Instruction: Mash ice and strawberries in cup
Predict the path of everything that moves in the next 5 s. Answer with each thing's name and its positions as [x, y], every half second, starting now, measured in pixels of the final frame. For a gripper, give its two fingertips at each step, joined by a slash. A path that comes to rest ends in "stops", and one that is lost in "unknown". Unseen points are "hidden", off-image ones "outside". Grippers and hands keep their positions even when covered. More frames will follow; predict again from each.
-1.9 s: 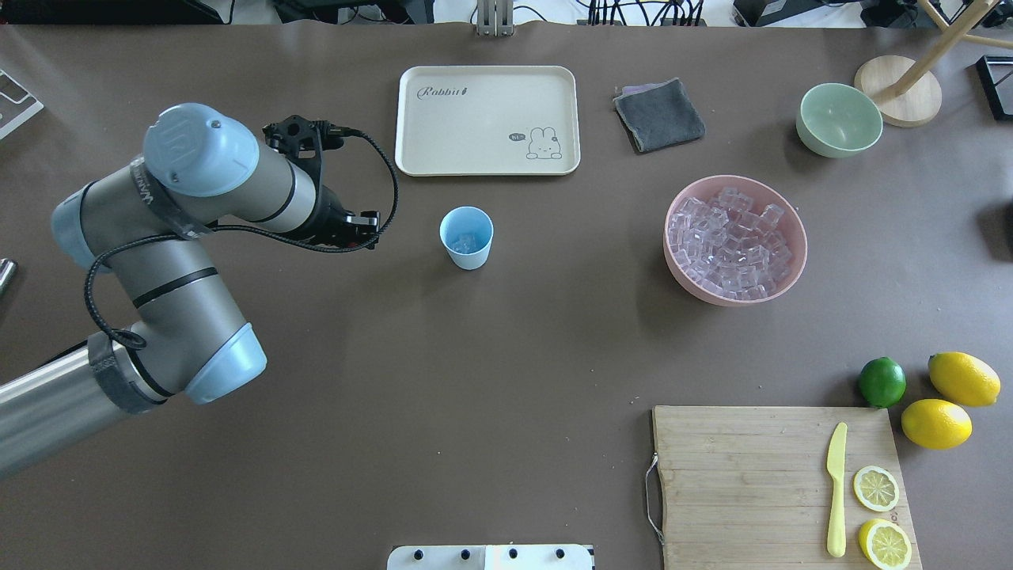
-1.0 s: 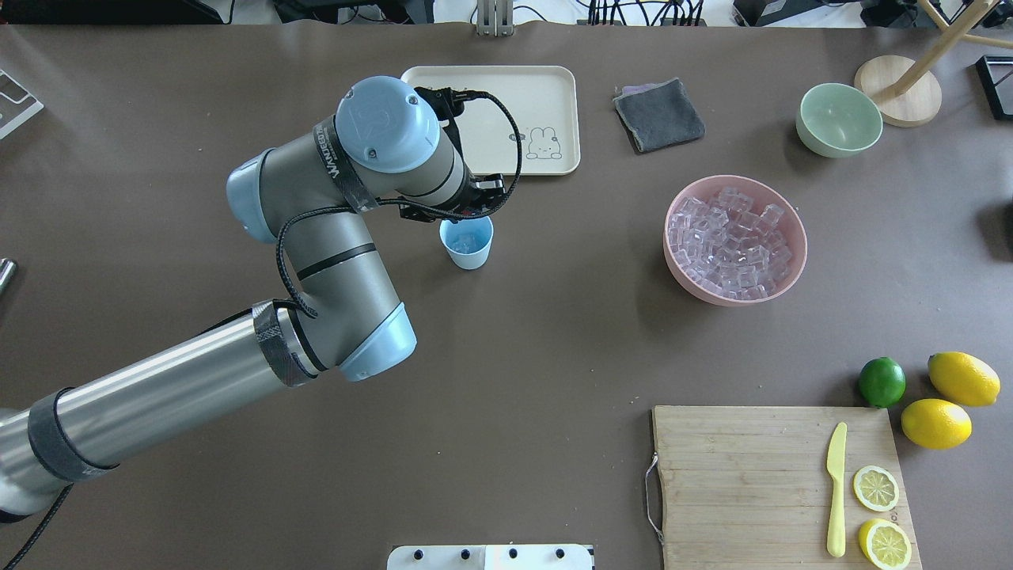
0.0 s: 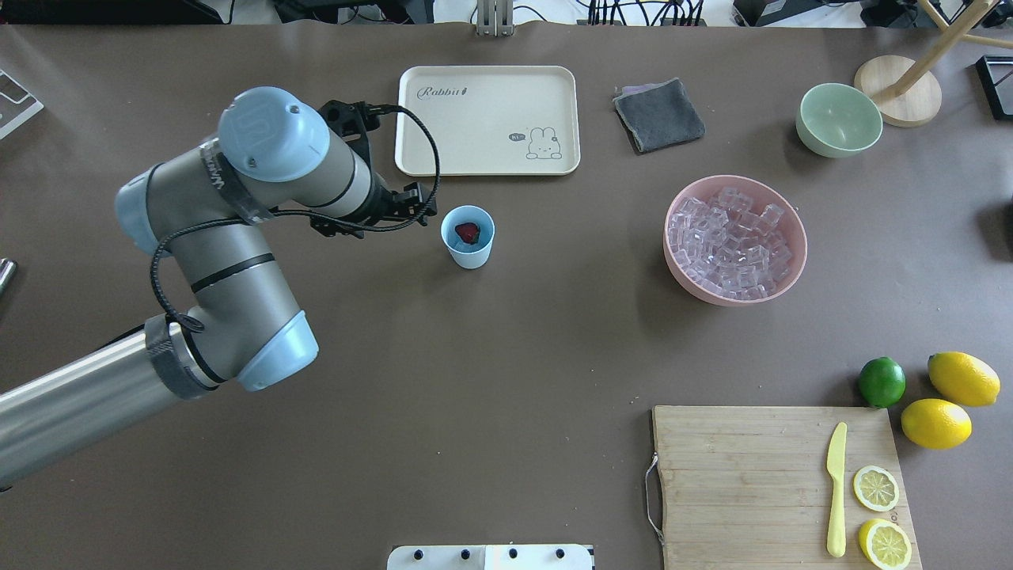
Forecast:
steel muddler with black tip: [3, 277] [3, 277] [3, 277] [3, 277] [3, 277] [3, 278] [15, 266] [61, 185] [178, 78] [320, 67] [407, 108]
robot's left gripper: [367, 232]/[425, 221] [178, 216]/[238, 216] outside/[38, 236] outside/[2, 262] outside/[10, 274] outside/[16, 288] [6, 271]/[21, 276] [74, 136]/[89, 141] [168, 8]/[185, 11] outside [395, 64]/[416, 64]

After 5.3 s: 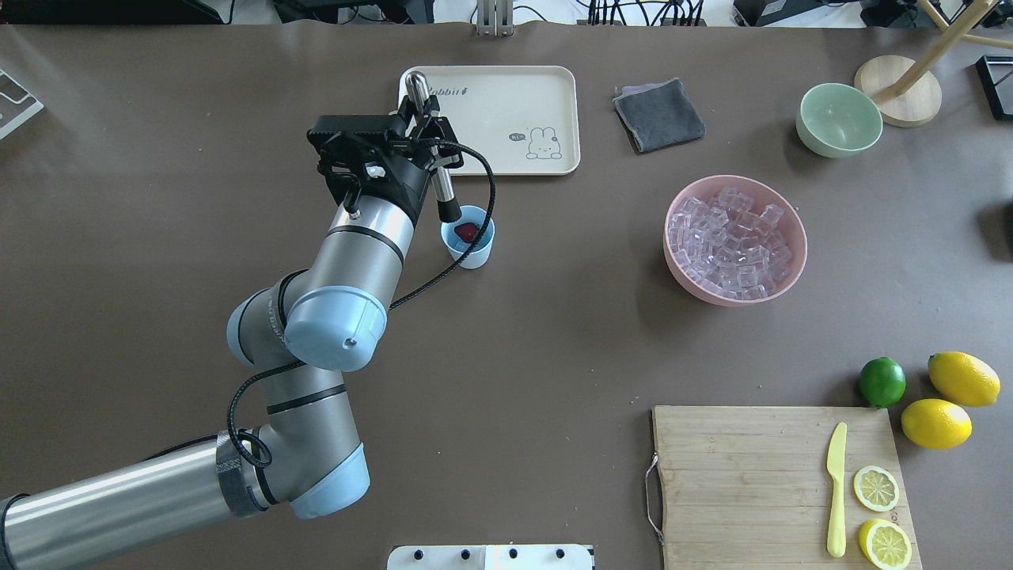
steel muddler with black tip: [434, 147] [444, 166] [447, 160] [450, 151] [453, 142] [455, 162] [459, 169] [407, 167] [296, 172] [190, 177] hidden
robot's left gripper: [414, 99]/[435, 99] [427, 121]/[447, 121] [430, 134]/[451, 135] [429, 138]/[449, 138] [434, 95]/[455, 94] [437, 119]/[458, 119] [439, 136]/[459, 135] [438, 81]/[460, 80] [368, 99]/[385, 95] [177, 135]/[192, 129] [21, 209]/[36, 209]

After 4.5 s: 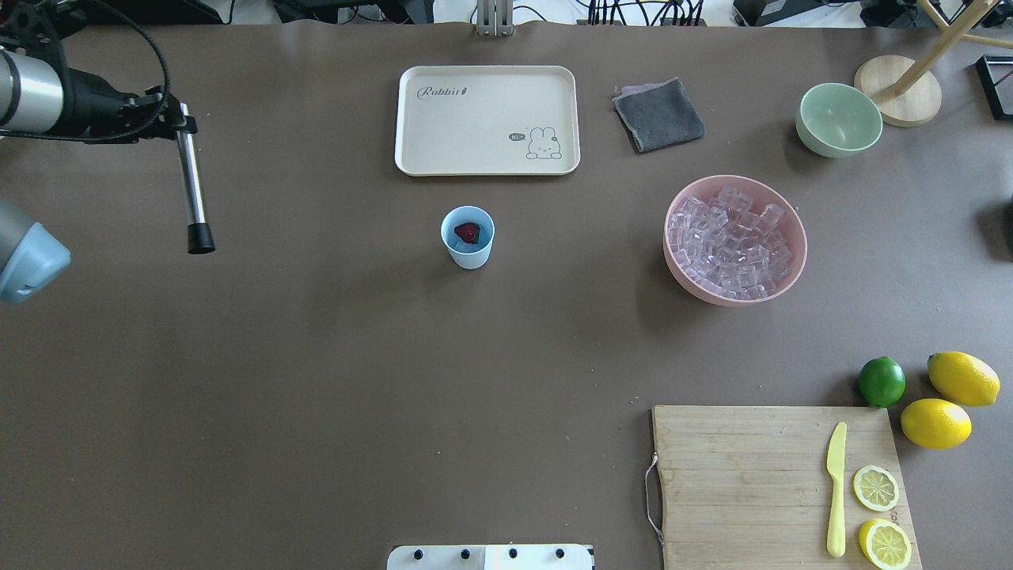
steel muddler with black tip: [190, 177] hidden hidden hidden [2, 275] stops
robot's left gripper: [186, 132]/[200, 127] [25, 205]/[40, 205] outside outside outside outside outside outside outside outside outside

